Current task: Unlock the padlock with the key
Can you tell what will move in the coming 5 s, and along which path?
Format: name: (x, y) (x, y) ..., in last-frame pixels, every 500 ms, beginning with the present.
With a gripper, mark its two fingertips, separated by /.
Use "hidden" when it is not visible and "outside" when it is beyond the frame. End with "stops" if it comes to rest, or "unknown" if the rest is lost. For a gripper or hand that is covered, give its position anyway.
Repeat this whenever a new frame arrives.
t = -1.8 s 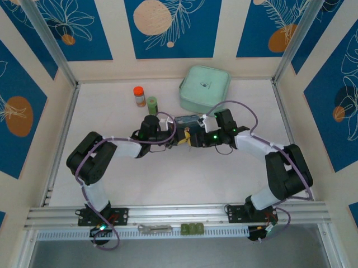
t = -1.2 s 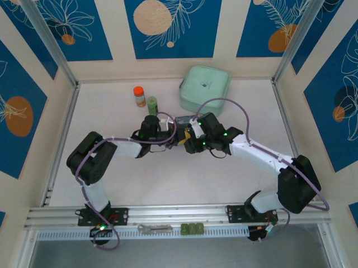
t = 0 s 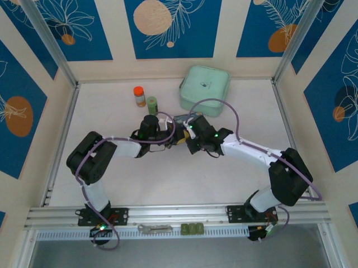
blue Starry Night tin box: (188, 128) (187, 127) (188, 128) (183, 131) stops
small black padlock: hidden (186, 135) (186, 136) (181, 147) (177, 150) (177, 150) hidden hidden hidden hidden hidden
small silver keys on a ring: hidden (190, 143) (190, 143) (184, 154) (181, 157) (181, 157) (181, 157) (181, 157) (180, 158) hidden hidden
robot's left gripper: (188, 137)/(189, 137) (188, 136)/(189, 135) (187, 139)/(187, 139) (180, 149)/(181, 148) (169, 151)/(178, 149) (164, 145)/(173, 143) (170, 147)/(183, 147) (173, 148)/(185, 149) (172, 149)/(180, 151) (161, 153)/(172, 155) (158, 153)/(171, 159)
robot's right gripper: (192, 141)/(193, 141) (190, 140)/(190, 140) (190, 140)/(195, 141) (196, 135)/(204, 135) (198, 135)/(206, 135) (194, 136)/(203, 136) (198, 133)/(207, 133) (205, 136)/(213, 138) (204, 136)/(212, 138) (193, 133)/(201, 134) (192, 135)/(204, 139)

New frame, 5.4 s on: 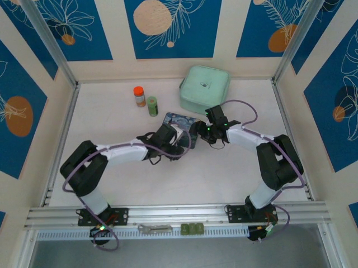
robot's left gripper: (168, 144)/(179, 151) (168, 146)/(178, 153) (171, 150)/(176, 154) (170, 153)/(175, 154) (167, 152)/(172, 152) (169, 149)/(175, 151) (173, 151)/(178, 152) (166, 150)/(168, 150) (161, 150)/(174, 158) (162, 150)/(171, 151) (163, 151)/(171, 152)

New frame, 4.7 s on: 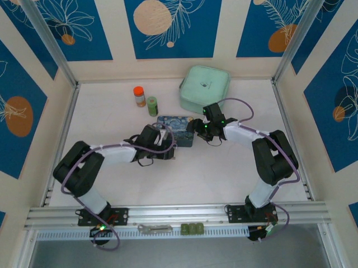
robot's left gripper: (163, 152)/(172, 153) (159, 151)/(169, 152) (159, 150)/(169, 151) (160, 150)/(170, 151) (161, 148)/(170, 149) (164, 148)/(173, 149) (166, 147)/(168, 148) (172, 150)/(173, 151) (173, 149)/(174, 148) (174, 145)/(175, 145) (172, 149)/(173, 149)

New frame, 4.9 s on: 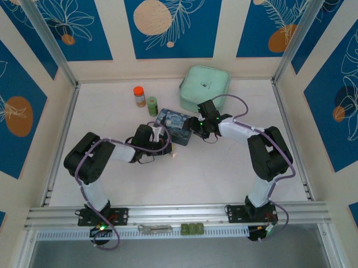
small silver keys on a ring: (174, 155) (172, 155) (173, 155) (173, 155) (173, 155) (172, 155) (173, 155) hidden (181, 154) hidden hidden
robot's left gripper: (172, 149)/(174, 149) (169, 154)/(171, 154) (166, 154)/(170, 155) (156, 149)/(167, 151) (145, 121)/(161, 118) (140, 123)/(156, 119) (139, 121)/(154, 116) (140, 122)/(155, 117) (140, 123)/(154, 118) (145, 122)/(156, 116) (154, 130)/(164, 125)
robot's right gripper: (186, 129)/(195, 133) (184, 126)/(194, 129) (183, 124)/(192, 126) (187, 123)/(199, 123) (173, 146)/(184, 145) (164, 147)/(174, 147) (168, 148)/(175, 148) (170, 149)/(178, 149) (172, 148)/(178, 147) (175, 145)/(176, 144) (172, 142)/(173, 142)

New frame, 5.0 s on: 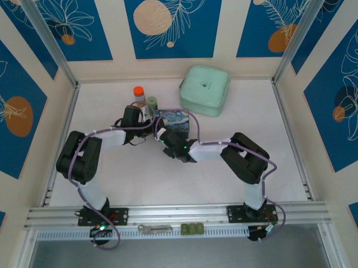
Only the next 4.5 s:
small silver keys on a ring: hidden hidden hidden (198, 145) (215, 156) (207, 157) (201, 159) stops
robot's left gripper: (154, 130)/(164, 125) (154, 128)/(164, 123) (151, 129)/(162, 124) (129, 122)/(146, 117) (116, 132)/(133, 125) (117, 134)/(134, 126) (109, 133)/(128, 126) (100, 132)/(120, 128) (100, 132)/(120, 131) (104, 129)/(123, 129)
robot's right gripper: (172, 142)/(173, 142) (167, 140)/(167, 139) (164, 137)/(164, 136) (196, 133)/(197, 133) (217, 146)/(218, 146) (205, 148)/(208, 147) (207, 127)/(221, 130) (235, 122)/(248, 126) (228, 127)/(245, 128) (229, 125)/(247, 126)

